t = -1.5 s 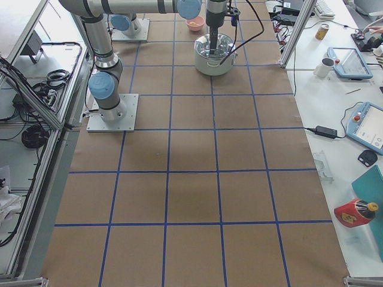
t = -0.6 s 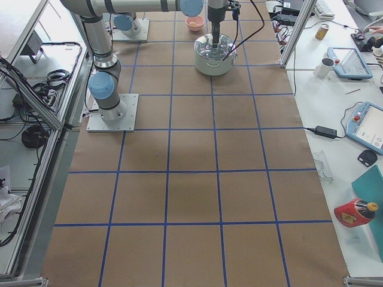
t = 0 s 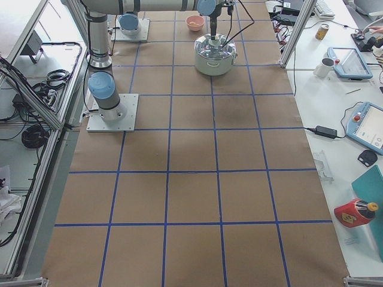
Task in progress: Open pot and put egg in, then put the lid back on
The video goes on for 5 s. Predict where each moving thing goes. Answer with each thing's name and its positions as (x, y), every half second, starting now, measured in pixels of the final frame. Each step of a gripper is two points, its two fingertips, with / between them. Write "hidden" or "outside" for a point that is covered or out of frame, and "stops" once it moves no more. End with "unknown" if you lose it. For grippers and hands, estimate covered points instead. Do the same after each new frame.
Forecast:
glass pot lid: (214, 46) (214, 46) (214, 46) (214, 46) (215, 46) (215, 45) (219, 45) (223, 47) (224, 57) (223, 61) (223, 62)
brown egg: (193, 24) (193, 24) (193, 24) (193, 24) (193, 24) (193, 24) hidden hidden hidden (205, 42) hidden
robot's left gripper: (201, 9)/(201, 16) (194, 18)/(194, 24) (193, 19)/(193, 25) (194, 20)/(194, 26) (193, 22)/(193, 28) (193, 24)/(193, 27) (193, 20)/(194, 24) (199, 8)/(200, 11) (203, 15)/(204, 18) (205, 35)/(207, 38) (209, 51)/(211, 54)
robot's right gripper: (213, 29)/(213, 40) (211, 32)/(211, 42) (212, 35)/(212, 44) (213, 35)/(214, 45) (214, 36)/(214, 44) (215, 38)/(215, 43) (218, 33)/(218, 39) (222, 37)/(224, 43) (222, 49)/(224, 55) (222, 52)/(224, 59) (222, 52)/(224, 59)

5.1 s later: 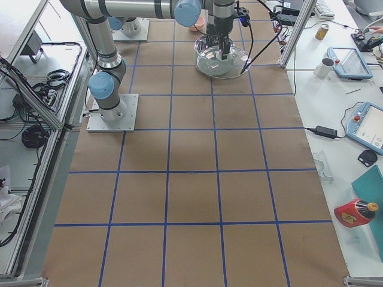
glass pot lid: (223, 62) (223, 62) (223, 62) (223, 62) (222, 54) (221, 47) (220, 39) (218, 41) (216, 42) stops
robot's left gripper: (209, 52)/(211, 55) (209, 54)/(211, 57) (209, 47)/(213, 53) (202, 33)/(207, 39) (191, 13)/(194, 20) outside/(191, 3) outside stops
robot's right gripper: (222, 52)/(225, 59) (222, 52)/(225, 59) (222, 52)/(224, 59) (222, 52)/(224, 59) (222, 51)/(224, 58) (220, 40)/(222, 46) (220, 30)/(221, 37) (219, 32)/(219, 38) (216, 35)/(216, 41) (215, 36)/(215, 42) (213, 38)/(214, 43)

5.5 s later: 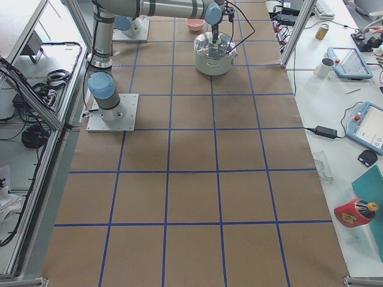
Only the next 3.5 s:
robot's right gripper: (214, 37)/(215, 43) (215, 38)/(215, 43) (213, 39)/(214, 44) (213, 36)/(214, 44) (211, 28)/(211, 39) (217, 36)/(216, 47) (215, 41)/(214, 52) (215, 41)/(213, 53)

